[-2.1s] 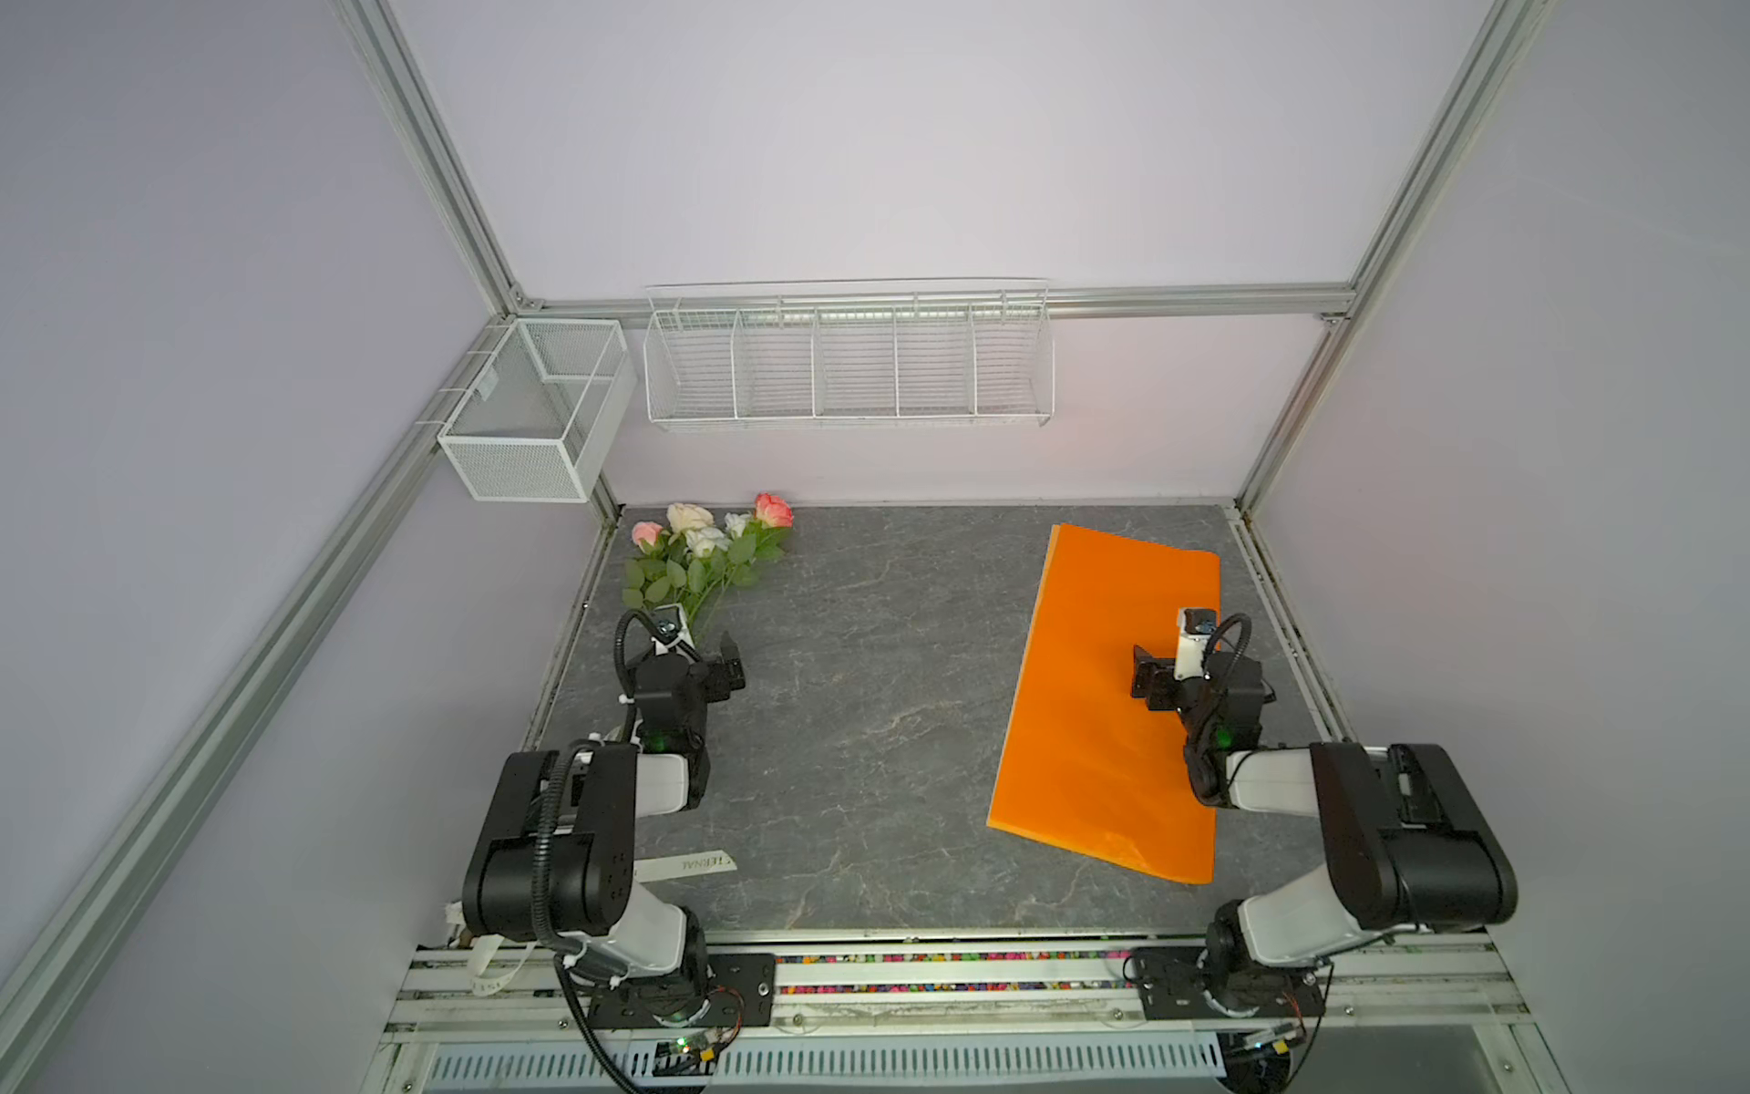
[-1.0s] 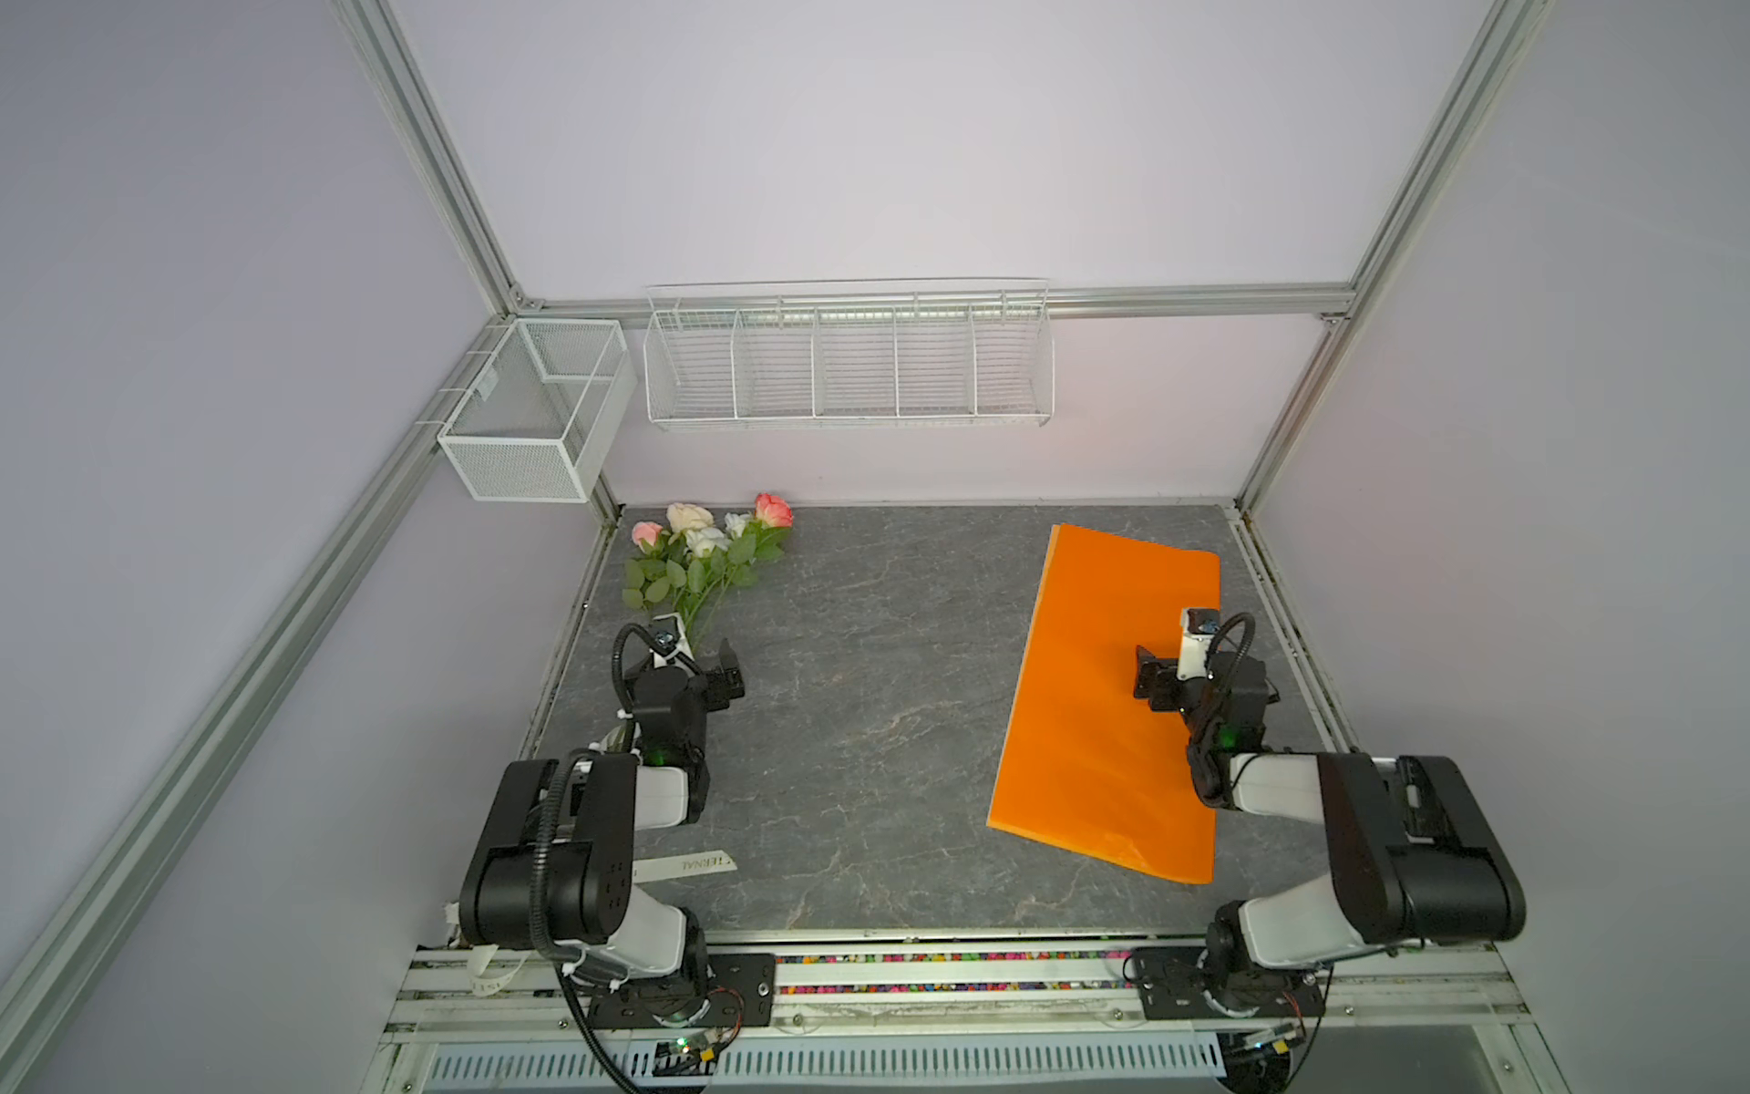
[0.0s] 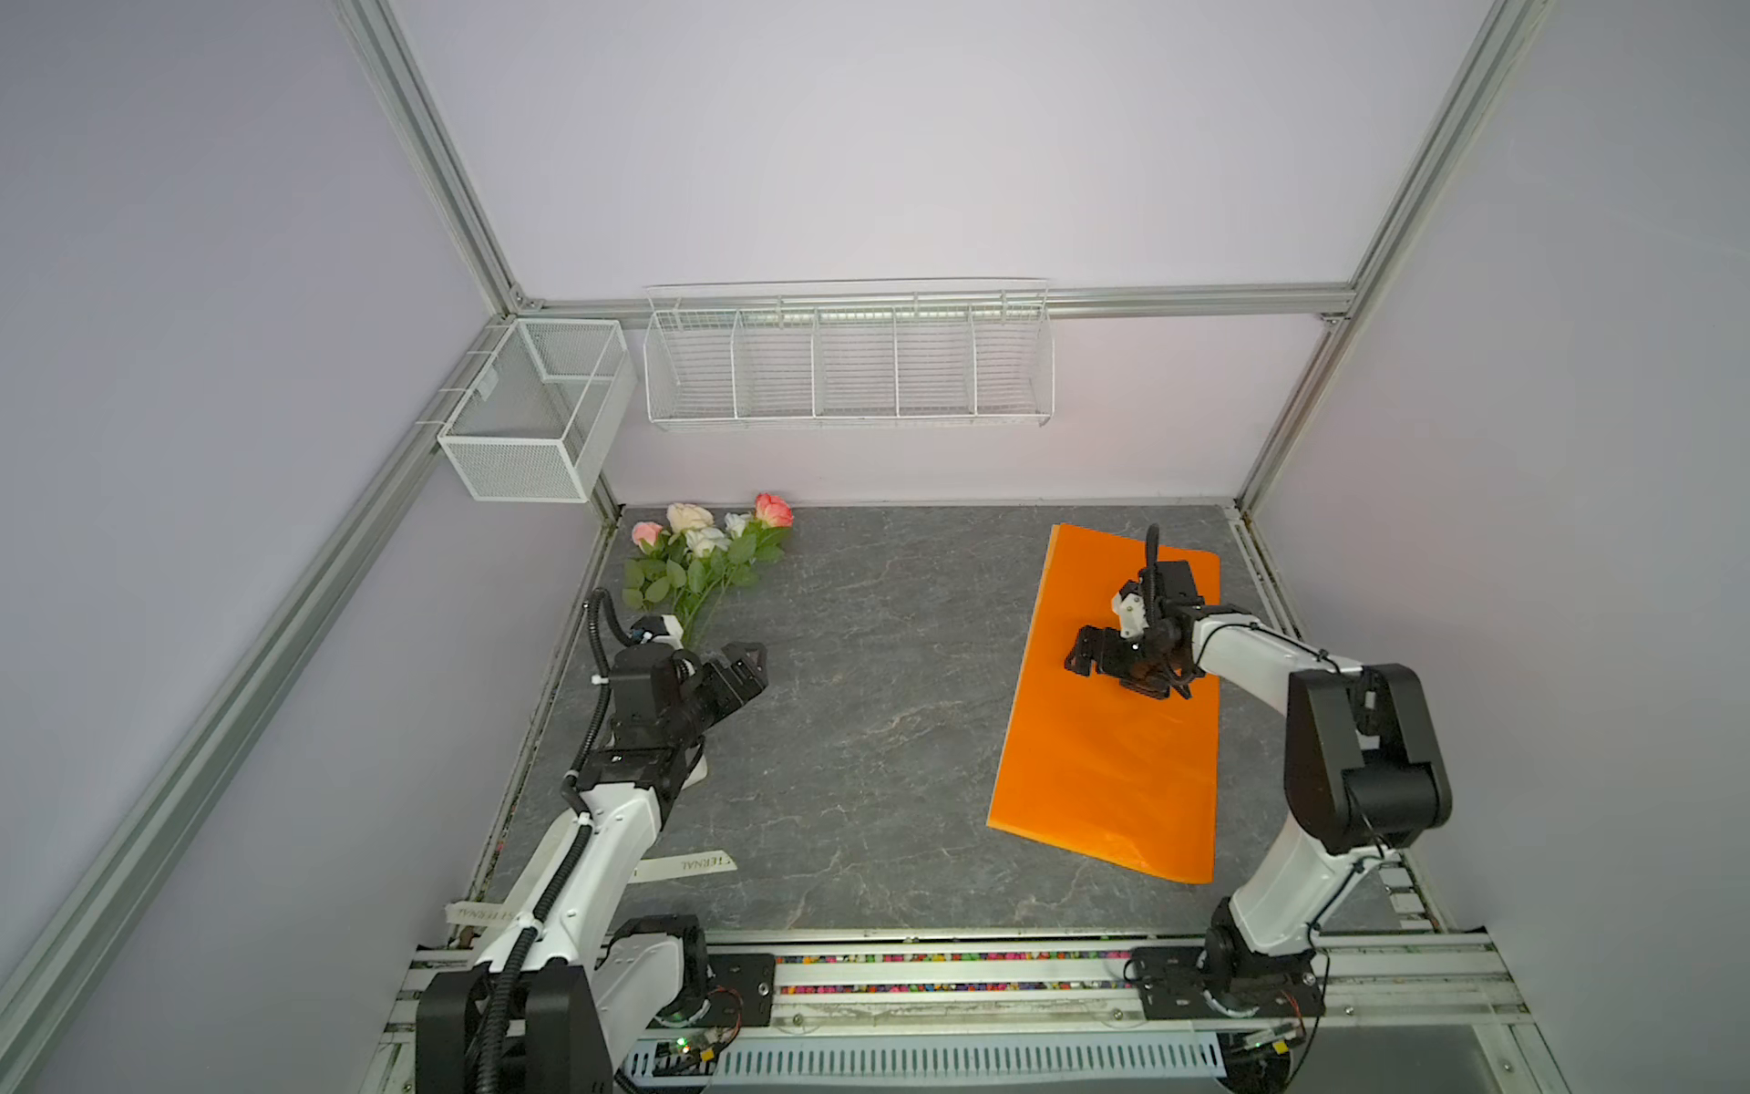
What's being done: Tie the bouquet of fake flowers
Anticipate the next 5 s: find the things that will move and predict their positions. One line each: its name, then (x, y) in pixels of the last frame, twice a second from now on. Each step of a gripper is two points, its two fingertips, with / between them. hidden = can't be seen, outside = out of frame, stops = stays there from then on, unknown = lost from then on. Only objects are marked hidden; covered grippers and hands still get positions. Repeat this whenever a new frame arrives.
orange wrapping paper: (1113, 703) (1058, 710) (1004, 717) (949, 725) (950, 708) stops
robot's left gripper: (712, 684)/(761, 650) (726, 696)/(775, 663) (756, 702)/(804, 675) (877, 706)/(920, 696) (905, 738)/(946, 725) (897, 708)/(942, 694) (781, 722)/(827, 695) (742, 755)/(790, 720) (722, 768)/(766, 725) (762, 764)/(803, 726) (758, 759)/(800, 721)
robot's right gripper: (1067, 665)/(1120, 682) (996, 693)/(1048, 677) (907, 748)/(943, 704) (974, 659)/(1020, 661) (962, 645)/(1003, 650) (949, 627)/(989, 628) (960, 733)/(1006, 705) (900, 850)/(937, 795) (897, 863)/(926, 822) (902, 838)/(917, 820) (895, 876)/(926, 825)

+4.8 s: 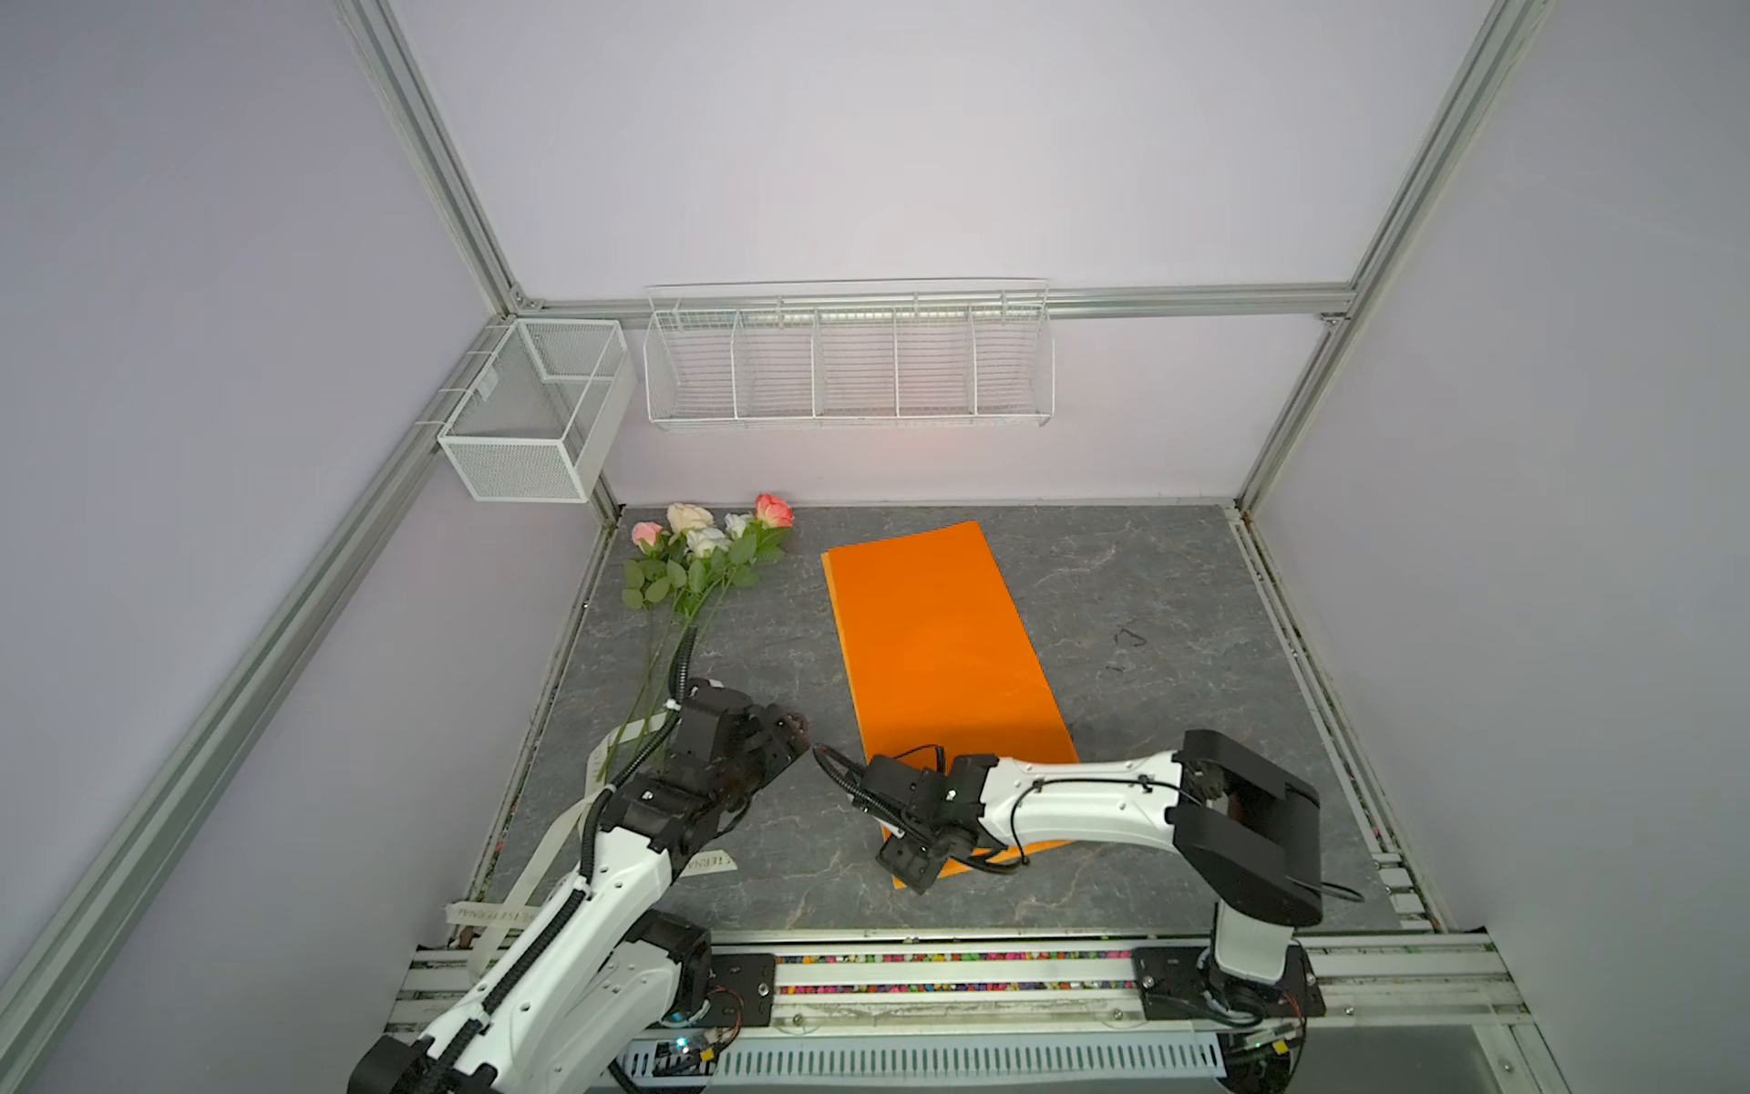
robot's left gripper: (760, 759)/(801, 722) (758, 760)/(800, 723) (768, 757)/(808, 721) (853, 766)/(879, 729) (890, 754)/(896, 738) (893, 740)/(893, 739) (889, 744)/(890, 743) (891, 742)/(891, 741) (889, 745)/(889, 744) (889, 744)/(889, 743) (869, 745)/(870, 744)
robot's right gripper: (897, 865)/(924, 824) (893, 880)/(923, 827) (901, 851)/(914, 832) (921, 795)/(933, 785) (919, 803)/(934, 791) (924, 797)/(944, 783) (934, 809)/(958, 790) (915, 834)/(942, 805) (930, 810)/(959, 781) (928, 831)/(956, 802) (918, 853)/(949, 814)

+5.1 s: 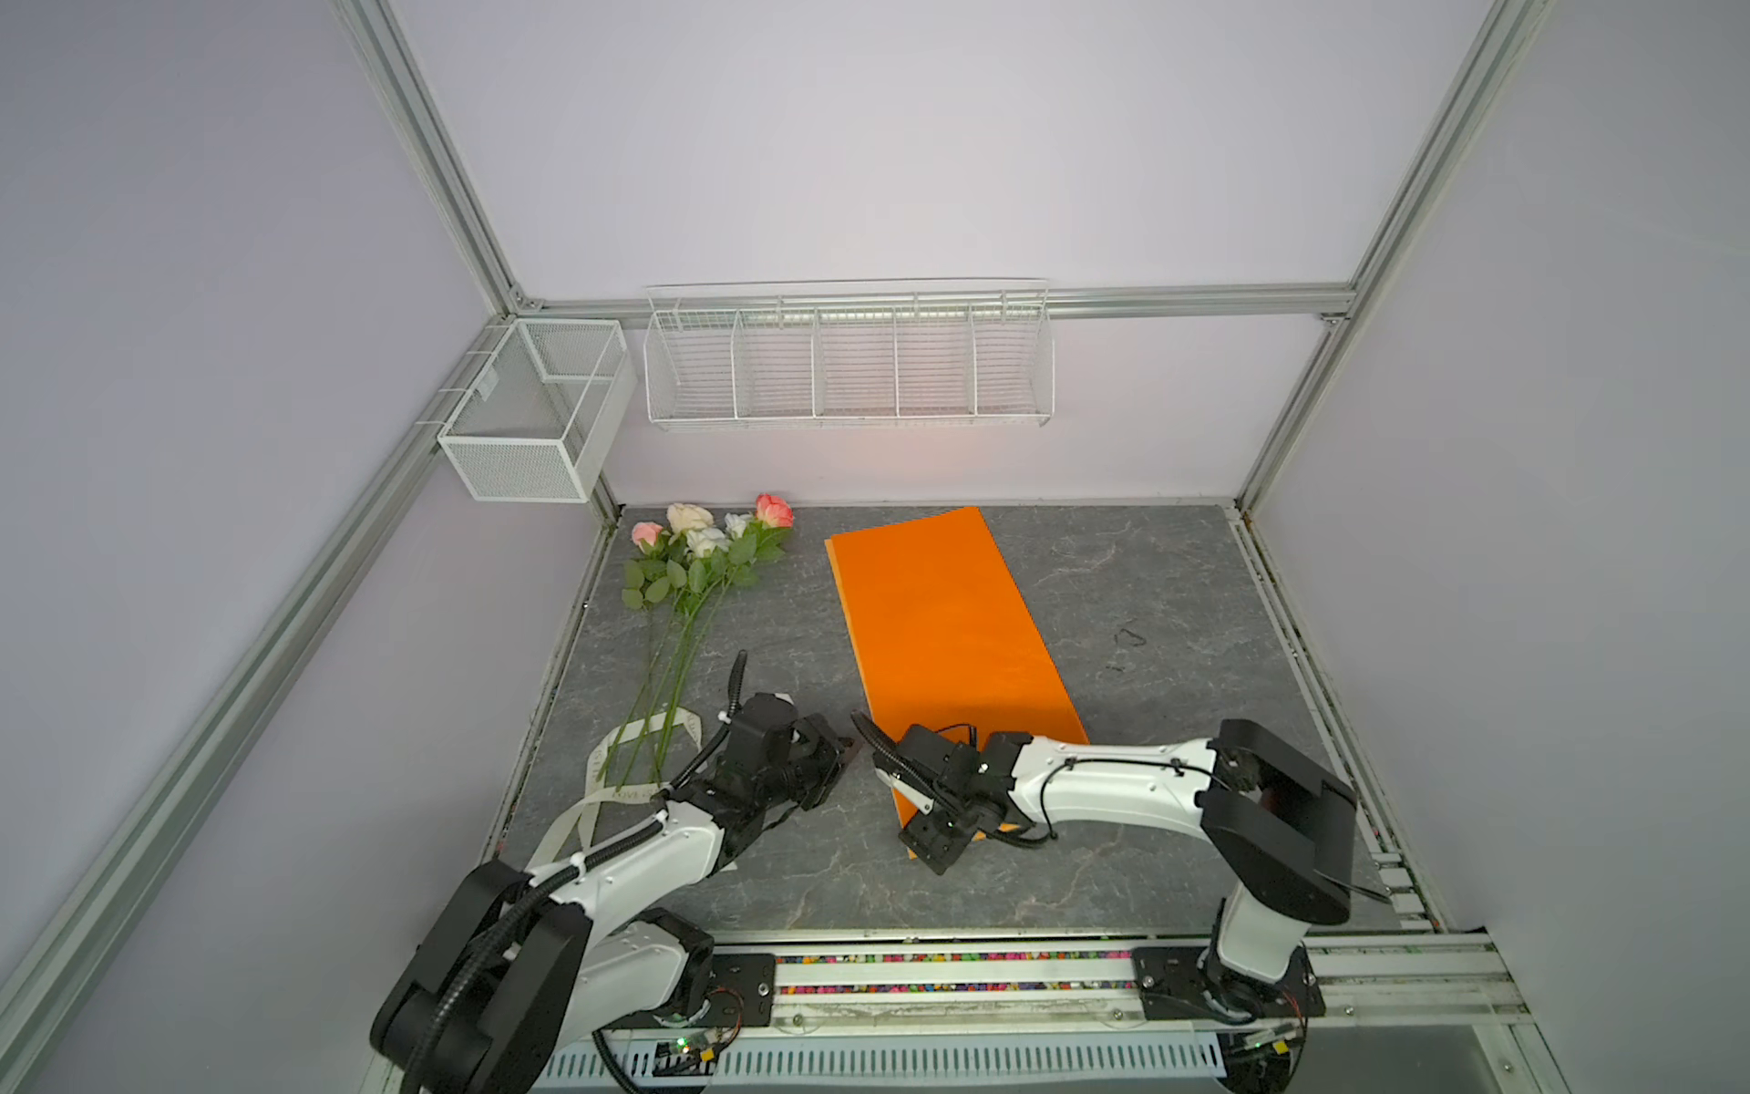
robot's left gripper: (857, 743)/(858, 742) (822, 748)/(822, 747) (822, 750)/(822, 749) (851, 765)/(864, 741) (896, 746)/(896, 745) stops
robot's right gripper: (916, 850)/(947, 810) (903, 854)/(934, 806) (903, 837)/(920, 815) (927, 815)/(934, 808) (921, 820)/(933, 809) (930, 806)/(952, 787) (933, 795)/(959, 770) (934, 798)/(962, 768) (908, 841)/(935, 799) stops

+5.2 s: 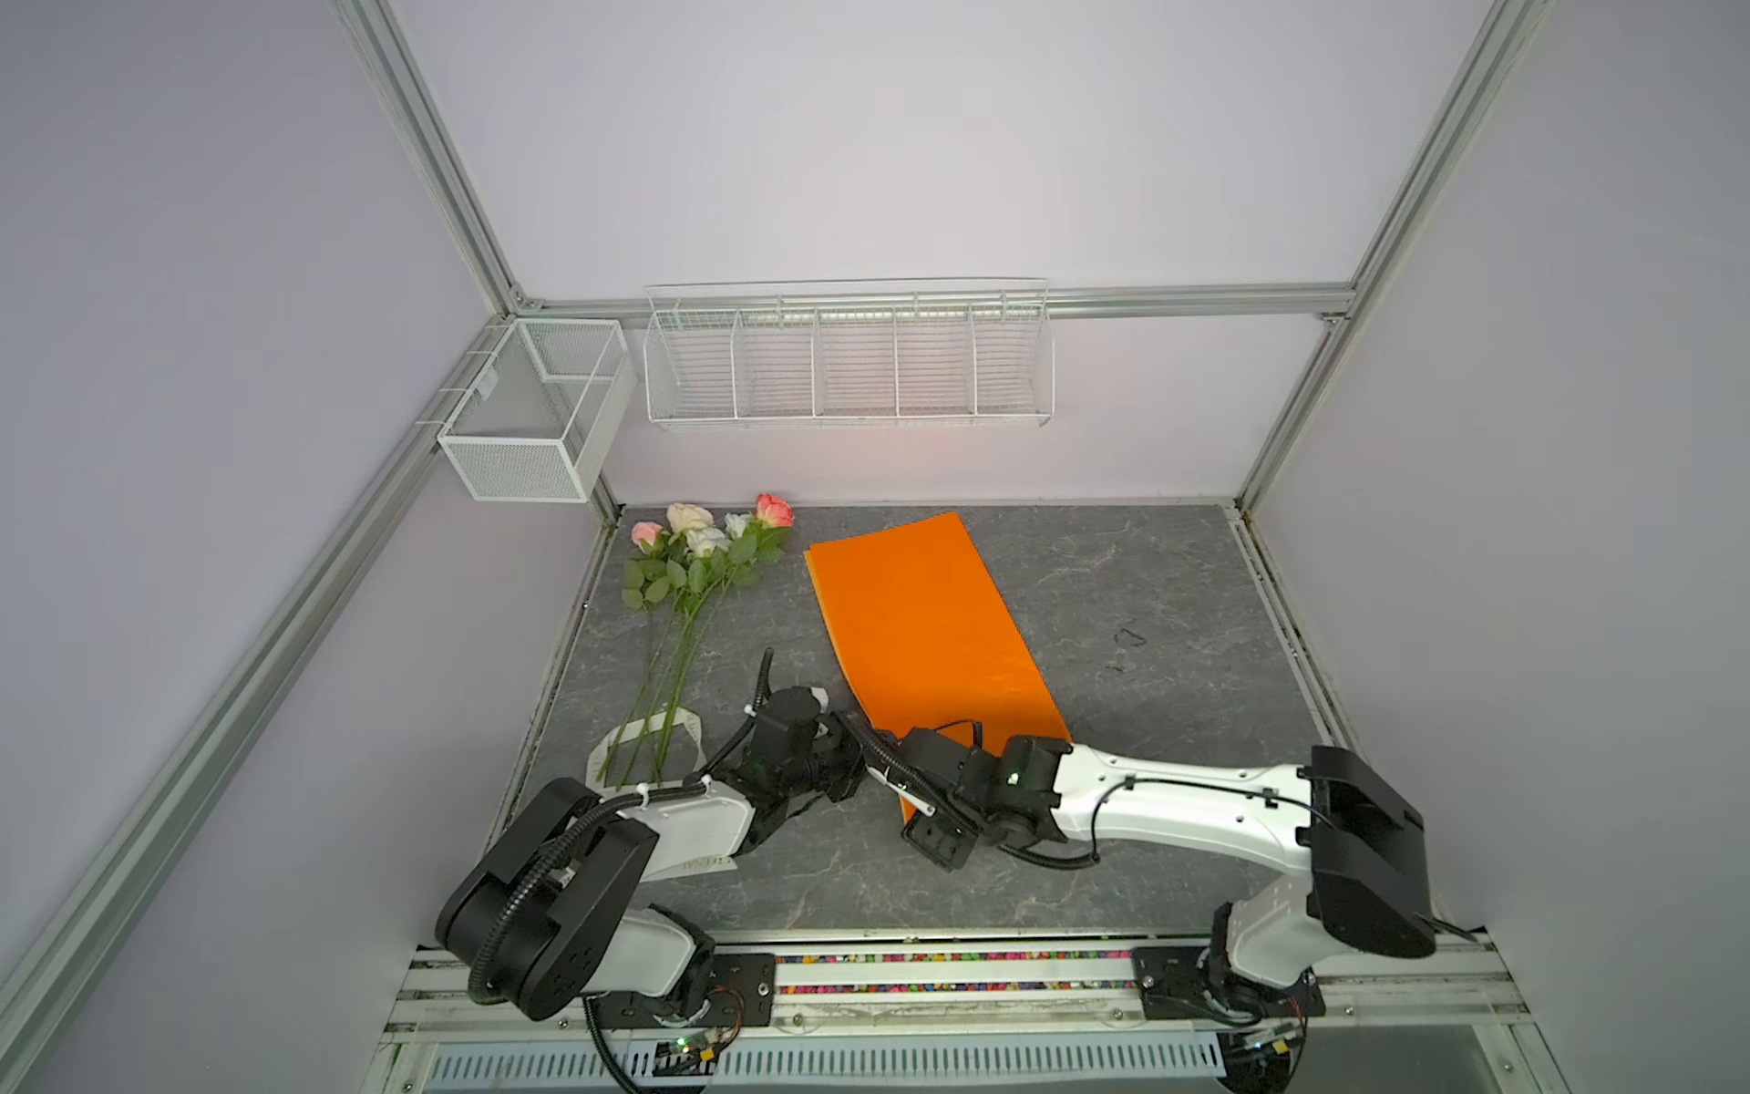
orange wrapping paper: (938, 676) (938, 676) (935, 676) (935, 676) (930, 679) (936, 684) (969, 688) (999, 686) (1005, 680) (1019, 659) (1002, 678)
robot's left gripper: (892, 740)/(892, 739) (891, 740)/(892, 740) (891, 740)/(892, 739) (891, 740)/(892, 739) (888, 745)/(889, 744) (839, 745)/(866, 707) (861, 696)/(883, 682) (932, 691)/(950, 687) (935, 707)/(940, 706) (915, 736)/(917, 735) (913, 757)/(916, 756)
robot's right gripper: (917, 837)/(942, 794) (925, 815)/(948, 782) (938, 802)/(963, 774) (968, 784)/(998, 763) (990, 778)/(1006, 767) (994, 757)/(996, 757) (1089, 706)/(1090, 706) (1100, 714)/(1101, 715) (1121, 709)/(1122, 710) (1201, 691)/(1202, 692) (1191, 679)/(1193, 680)

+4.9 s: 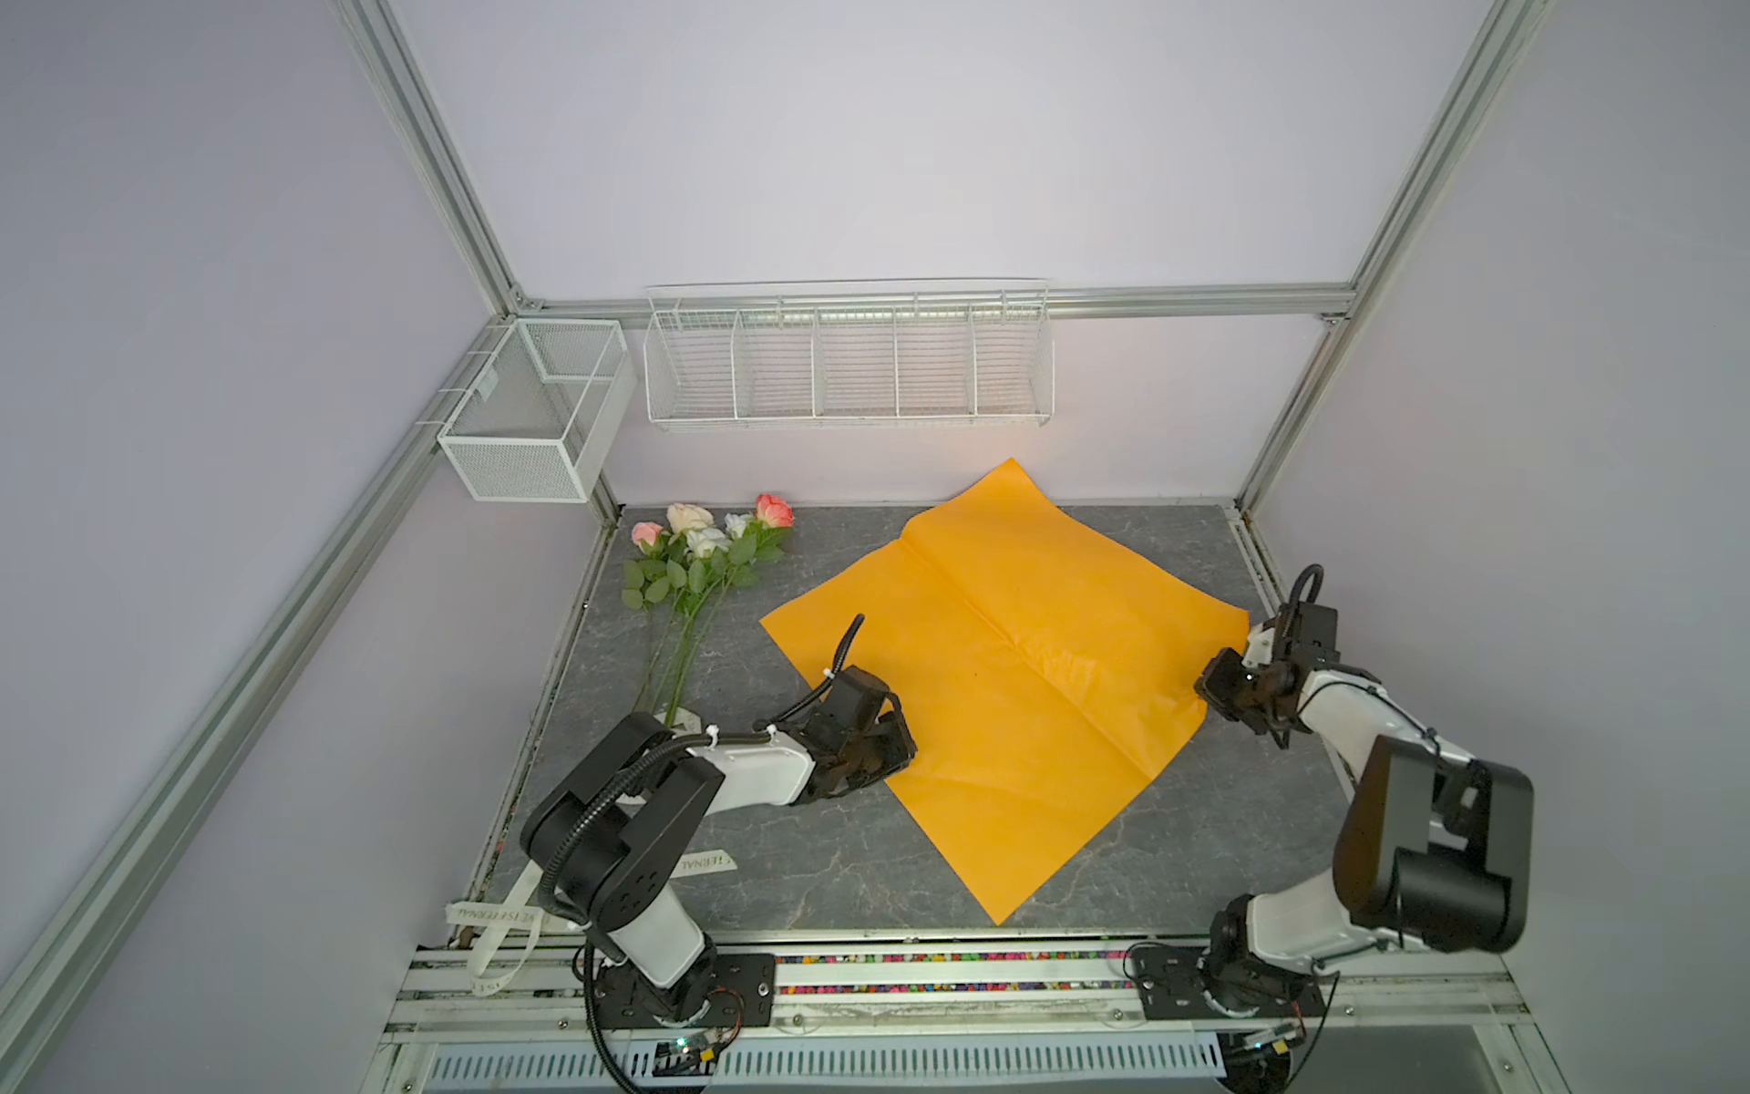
orange wrapping paper: (1006, 678) (987, 681) (974, 686) stops
bright pink rose: (727, 588) (727, 588) (727, 588) (727, 588) (727, 588) (727, 588) (727, 588) (726, 587) (725, 580) (743, 562) (828, 571)
robot's left gripper: (910, 753)/(912, 752) (915, 774)/(922, 770) (902, 699)/(918, 692) (900, 707)/(913, 701) (881, 712)/(896, 705) (708, 644)/(728, 634) (676, 644)/(698, 644) (691, 641)/(707, 642) (702, 644)/(704, 644) (724, 606)/(725, 606) (837, 649)/(838, 649)
robot's right gripper: (1199, 689)/(1200, 690) (1164, 648)/(1179, 657) (1134, 612)/(1151, 620) (1047, 678)/(1058, 682) (1042, 680)/(1053, 684) (1027, 637)/(1041, 643) (1009, 661)/(1024, 664) (1010, 667)/(1025, 670) (1011, 669)/(1026, 673) (1021, 673)/(1037, 677) (1070, 674)/(1088, 680)

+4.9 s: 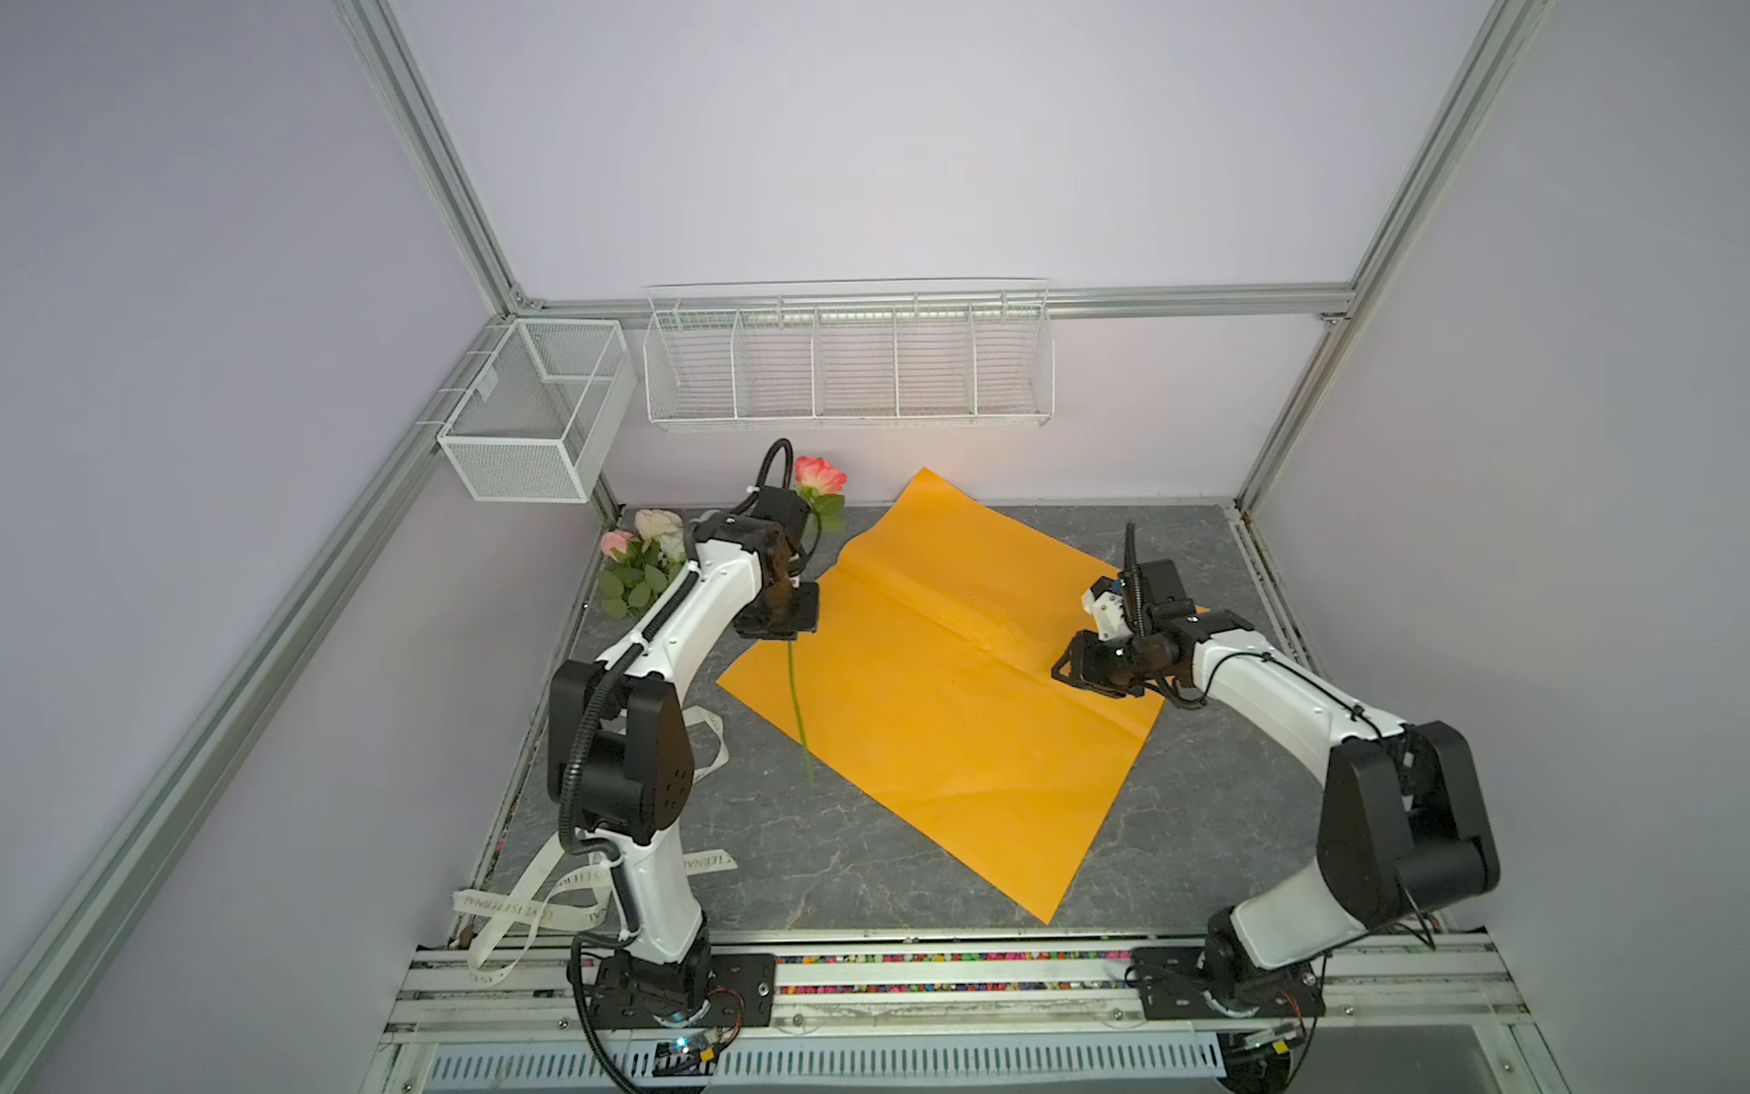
bright pink rose: (804, 566) (925, 589) (956, 599) (953, 602) stops
white rose: (692, 602) (692, 602) (692, 602) (692, 602) (692, 602) (692, 602) (694, 602) (695, 602) (692, 599) (752, 569) (872, 580)
robot's left gripper: (794, 635)/(796, 635) (947, 651)/(948, 651) (957, 647)/(959, 647) (951, 657)/(959, 655) (930, 629)/(960, 624) (818, 627)/(846, 620) (672, 644)/(693, 639) (661, 647)/(680, 647) (670, 656)/(672, 656) (740, 635)/(741, 635) (890, 639)/(891, 639)
robot's right gripper: (1053, 674)/(1070, 678) (1084, 679)/(1101, 686) (1086, 683)/(1103, 690) (1085, 684)/(1102, 691) (1083, 684)/(1101, 691) (1023, 683)/(1043, 686) (962, 683)/(984, 682) (956, 682)/(978, 681) (955, 683)/(977, 682) (978, 677)/(1001, 677) (1035, 676)/(1059, 678)

